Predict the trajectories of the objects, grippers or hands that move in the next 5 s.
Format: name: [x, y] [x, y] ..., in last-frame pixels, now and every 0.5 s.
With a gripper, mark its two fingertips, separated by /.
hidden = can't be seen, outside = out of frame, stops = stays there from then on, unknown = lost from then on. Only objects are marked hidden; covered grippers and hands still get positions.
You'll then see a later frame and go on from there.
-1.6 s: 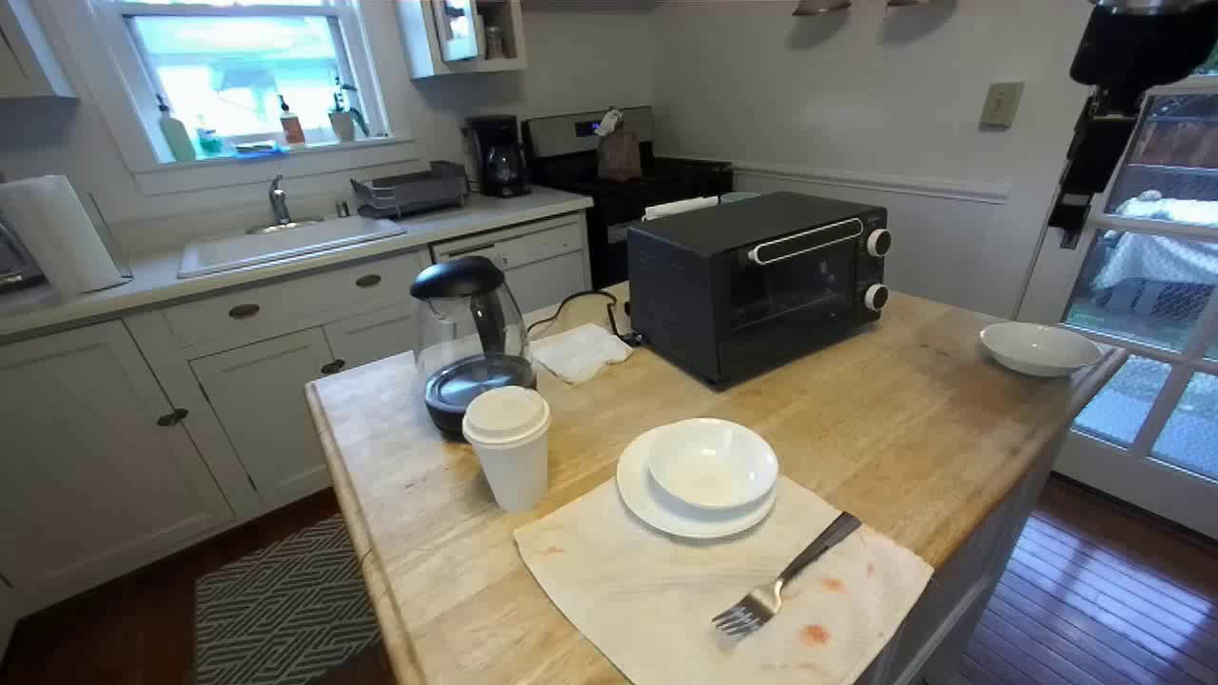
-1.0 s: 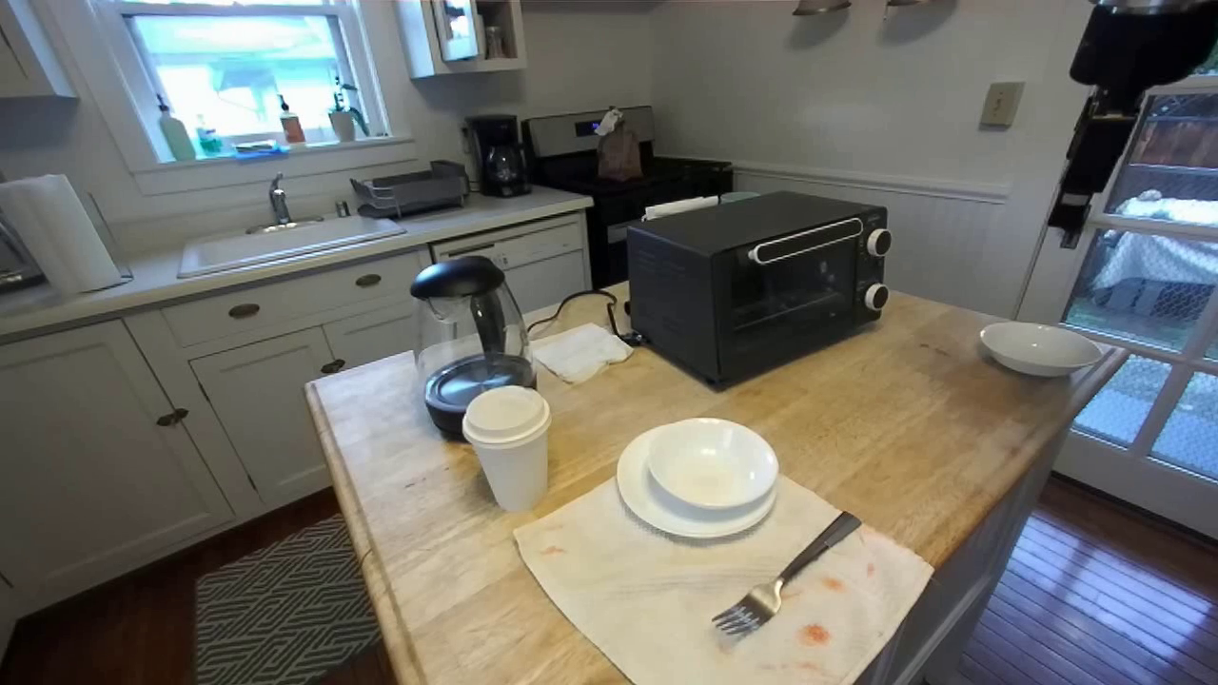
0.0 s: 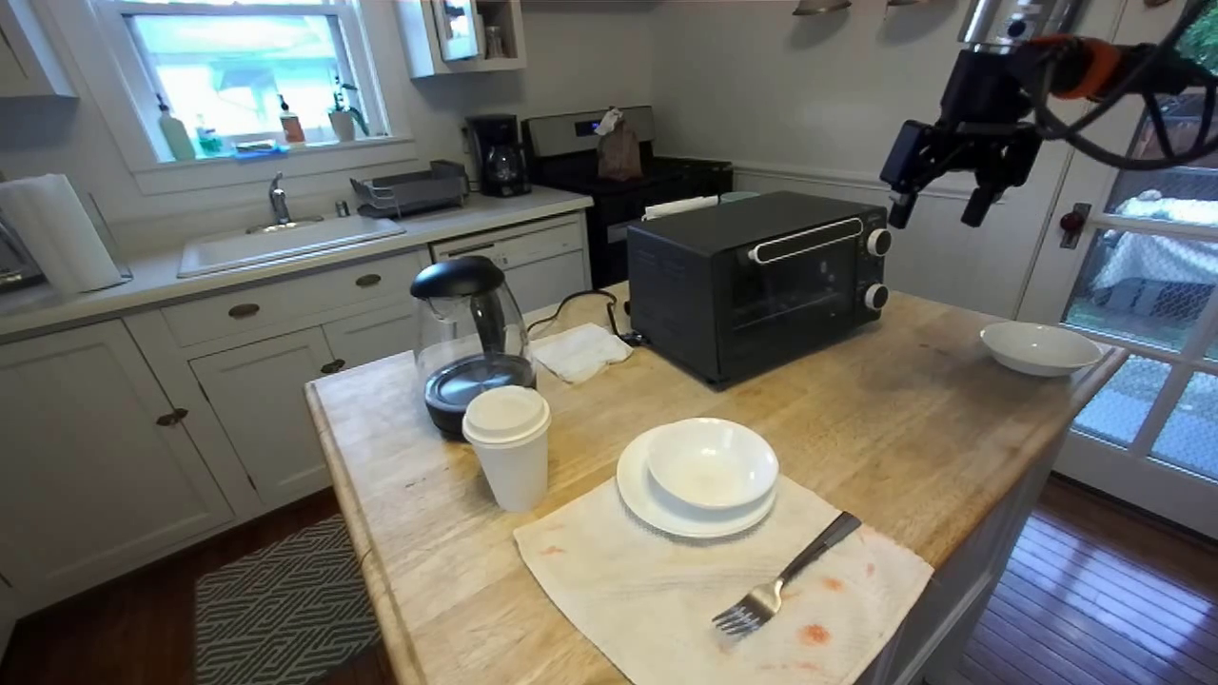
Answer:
toaster oven glass door: [792, 291] [792, 291] [792, 291] [792, 291] [792, 291] [792, 291] [792, 291] [793, 291] [800, 294] [808, 298] [820, 308]
gripper: [968, 225]/[900, 228] [938, 220]/[865, 211] [922, 224]/[851, 209] [912, 237]/[843, 221] [899, 241]/[831, 224] [879, 246]/[814, 225] [872, 256]/[809, 233] [869, 264]/[806, 242] [892, 272]/[823, 259] [912, 275]/[838, 271] [936, 286]/[858, 290]

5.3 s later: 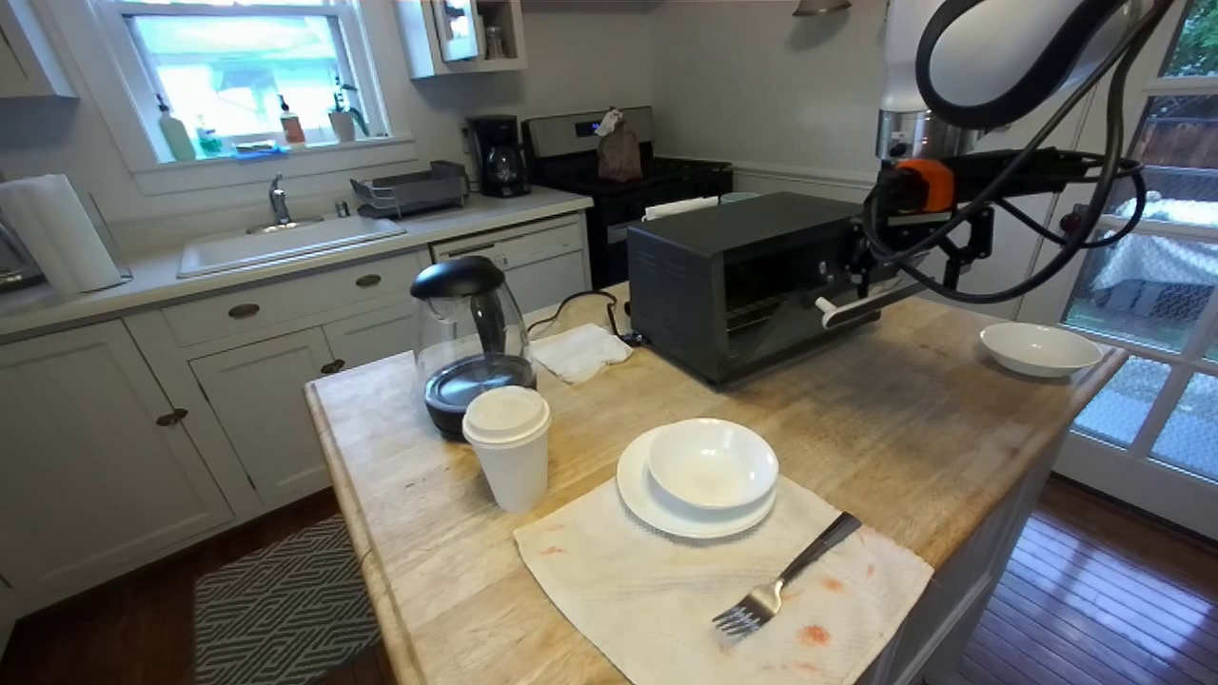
toaster oven glass door: [824, 312] [824, 312] [824, 312] [824, 312] [824, 312] [823, 311] [835, 324] [850, 359] [853, 369] stops
gripper: [945, 291]/[866, 298] [945, 290]/[867, 298] [941, 290]/[867, 302] [938, 291]/[866, 302] [934, 296]/[863, 301] [926, 303]/[850, 291] [949, 312]/[867, 300] [978, 307]/[890, 297] [996, 277]/[911, 283] [1014, 277]/[941, 303] [1015, 280]/[943, 308]

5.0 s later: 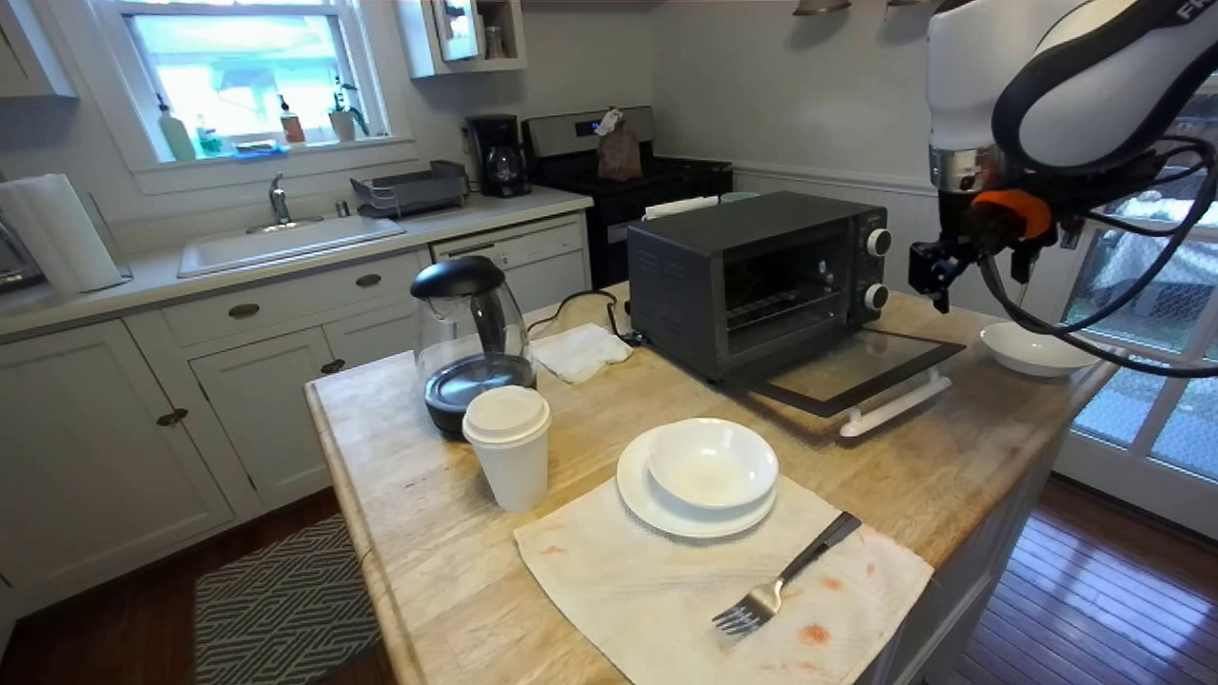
gripper: [1015, 280]/[943, 308] [1042, 278]/[978, 314] [1030, 282]/[980, 326] [1030, 273]/[993, 323] [1048, 295]/[1012, 345] [1054, 313]/[1019, 362] [1041, 311]/[1017, 364] [1042, 325]/[1022, 378] [1040, 336]/[1021, 389] [1033, 345]/[1021, 380] [1032, 347]/[1020, 379]

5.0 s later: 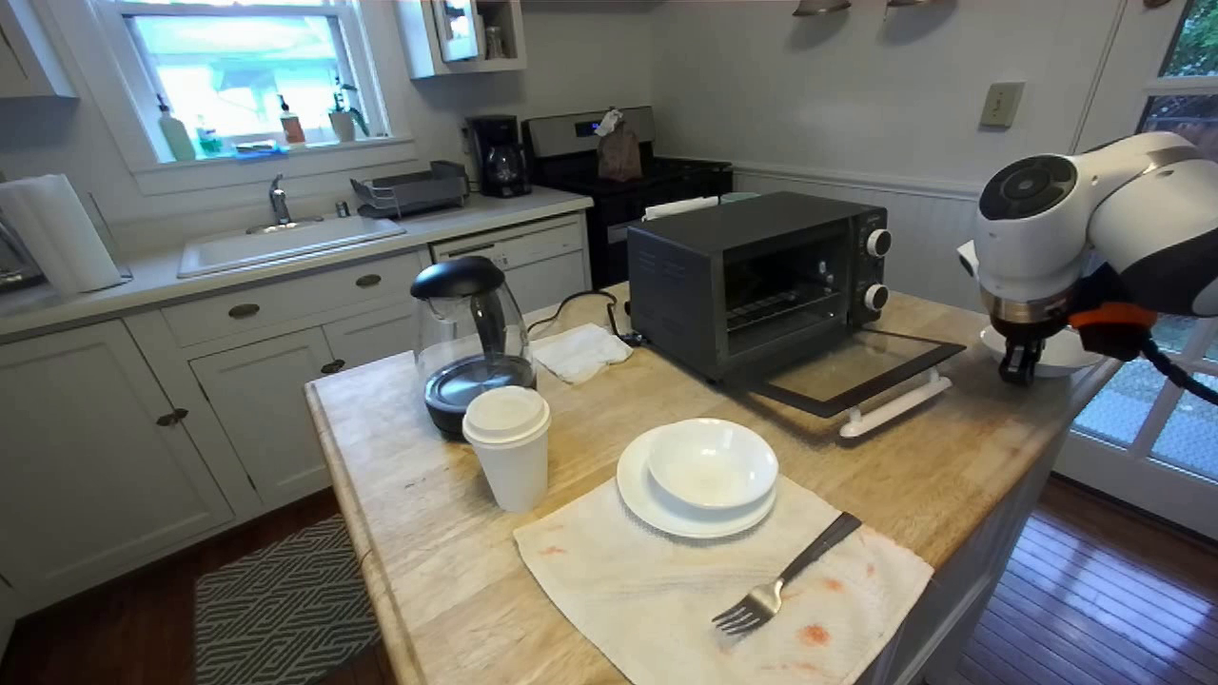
shallow white bowl: [1039, 348] [1039, 348] [1039, 348] [1038, 346] [1028, 342] [1021, 335] [1008, 316] [990, 296] [963, 302] [937, 307] [912, 312]
gripper: [1032, 347]/[1020, 379] [1028, 351]/[1019, 376] [1024, 353]/[1018, 372] [1019, 357]/[1015, 368] [1015, 358]/[1013, 362] [1011, 356]/[1009, 361] [998, 332]/[996, 336] [984, 312]/[982, 317] [962, 319]/[961, 323] [929, 325]/[929, 329] [919, 331]/[919, 335]

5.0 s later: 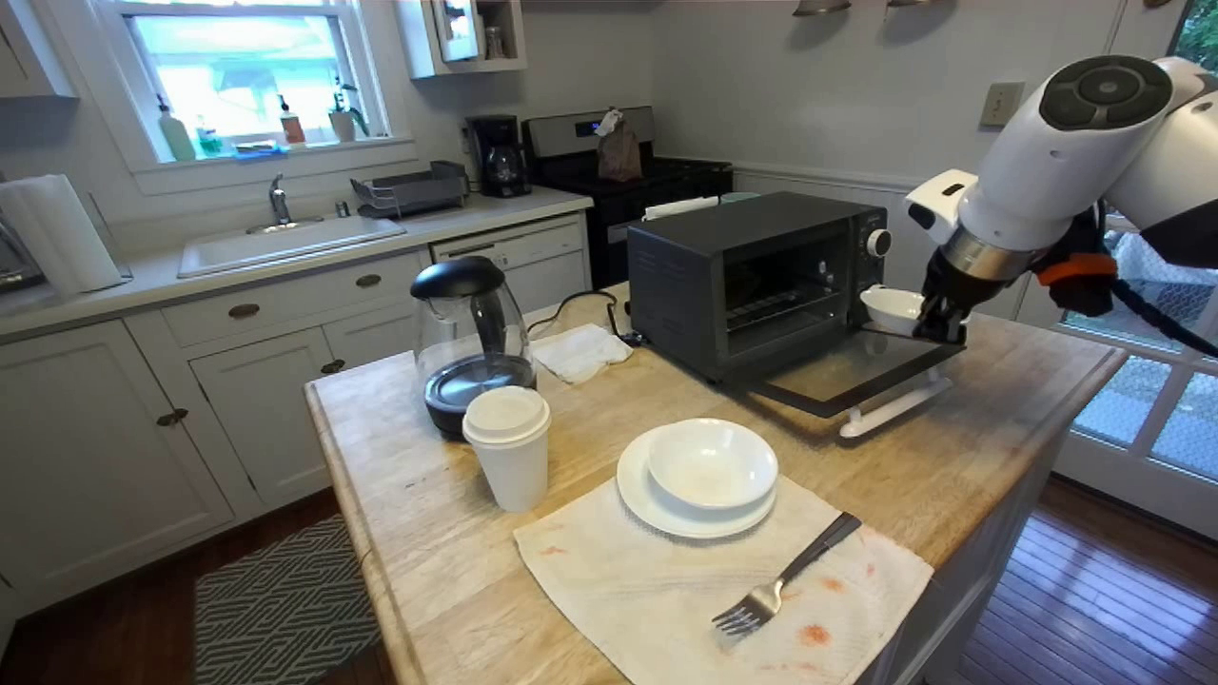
shallow white bowl: [912, 312] [908, 311] [887, 304] [859, 292] [839, 282] [821, 281] [813, 286] [808, 285] [804, 282] [798, 279] [794, 278]
gripper: [919, 331]/[919, 335] [918, 332]/[918, 337] [900, 326]/[901, 330] [873, 309]/[874, 314] [857, 300]/[858, 304] [842, 302]/[843, 306] [830, 307]/[831, 311] [824, 305]/[826, 310] [818, 301]/[820, 305] [813, 298]/[813, 302] [809, 297]/[810, 301]

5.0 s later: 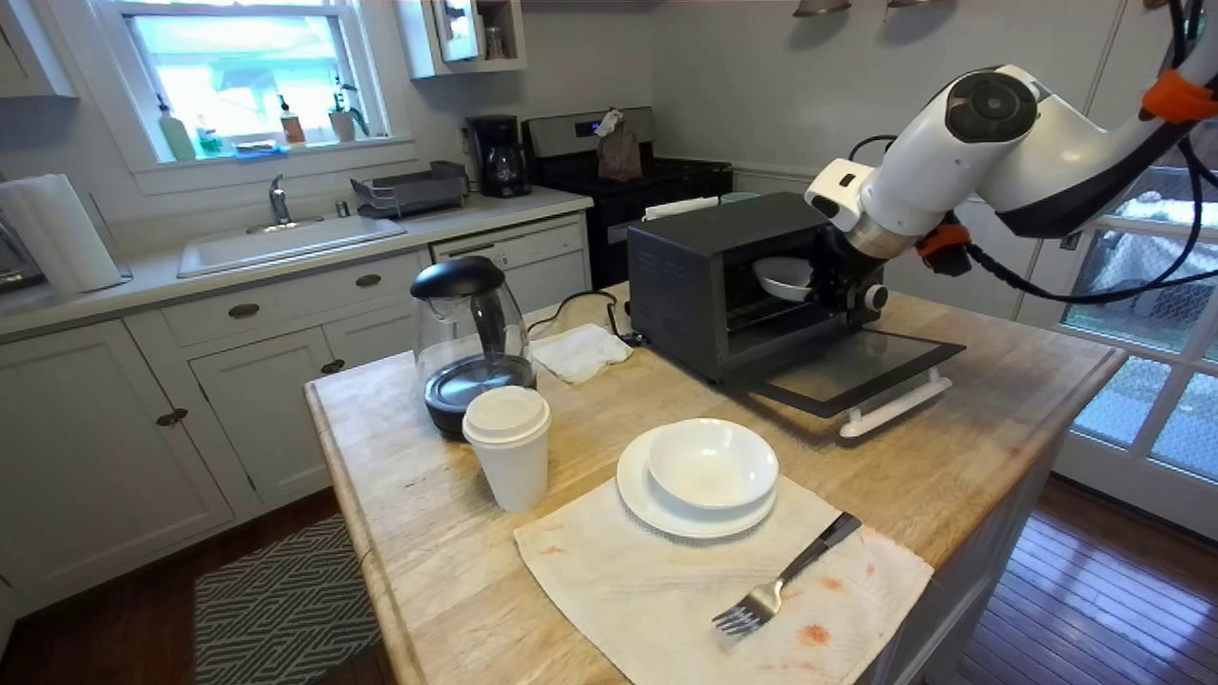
gripper: [809, 297]/[810, 301] [803, 284]/[808, 304] [802, 279]/[808, 306] [804, 274]/[811, 309] [812, 267]/[820, 318] [820, 269]/[820, 319] [826, 270]/[820, 310] [842, 254]/[831, 298] [876, 236]/[869, 290] [898, 265]/[914, 325] [910, 303]/[944, 362]

